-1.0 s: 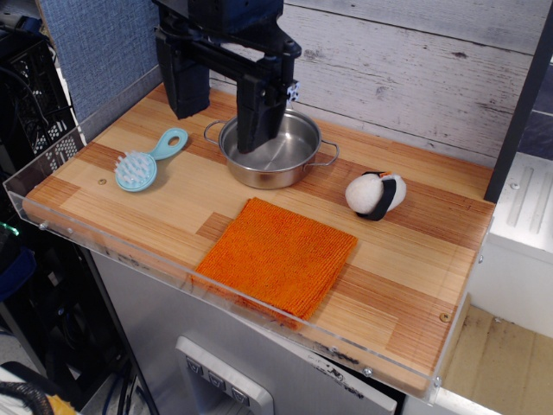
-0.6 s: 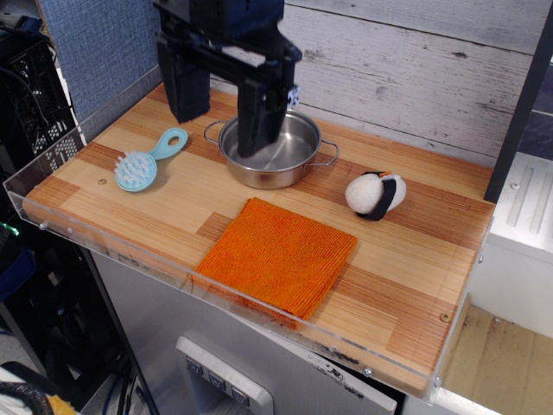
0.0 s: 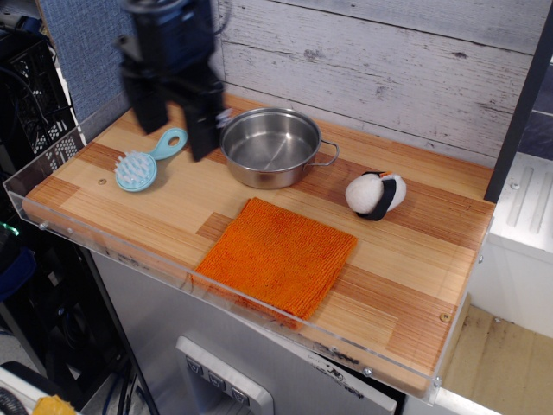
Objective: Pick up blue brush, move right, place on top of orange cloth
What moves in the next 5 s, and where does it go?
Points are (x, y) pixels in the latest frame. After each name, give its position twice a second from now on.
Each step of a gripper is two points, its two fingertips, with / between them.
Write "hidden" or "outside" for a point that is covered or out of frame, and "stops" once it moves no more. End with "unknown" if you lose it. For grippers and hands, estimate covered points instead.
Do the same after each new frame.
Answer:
light blue brush: (149, 161) (149, 161) (149, 161) (149, 161) (145, 161) (143, 162) (149, 162) (154, 162) (154, 161) (149, 118) (240, 204)
black robot gripper: (153, 129)/(203, 156) (96, 152)/(141, 176) (92, 153)/(138, 173) (122, 147)/(167, 166) (133, 147)/(177, 167) (123, 153)/(167, 173) (126, 163)/(169, 183) (128, 171)/(171, 190) (131, 173)/(170, 191) (122, 135)/(172, 149) (208, 220)/(260, 241)

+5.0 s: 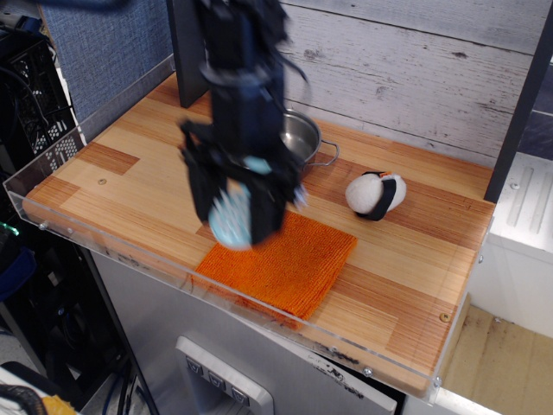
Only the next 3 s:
light blue brush: (240, 204) (255, 257) (257, 252) stops
black robot gripper: (208, 220)/(260, 241) (224, 272)/(273, 297) (221, 262)/(274, 286) (200, 183)/(255, 208) (156, 60)/(216, 80) (192, 28)/(242, 45) (205, 19)/(251, 36)

